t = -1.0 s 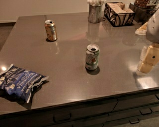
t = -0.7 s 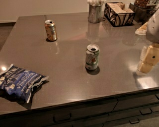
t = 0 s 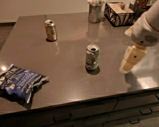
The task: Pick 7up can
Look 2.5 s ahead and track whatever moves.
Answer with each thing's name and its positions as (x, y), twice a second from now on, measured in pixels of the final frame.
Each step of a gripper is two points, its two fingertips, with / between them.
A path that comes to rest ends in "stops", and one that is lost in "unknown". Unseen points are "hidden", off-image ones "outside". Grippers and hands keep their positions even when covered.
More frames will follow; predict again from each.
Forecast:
robot gripper: (122, 71)/(125, 33) (110, 70)/(114, 36) (97, 69)/(103, 38) (91, 69)/(98, 39) (86, 67)/(93, 42) (84, 61)/(87, 47)

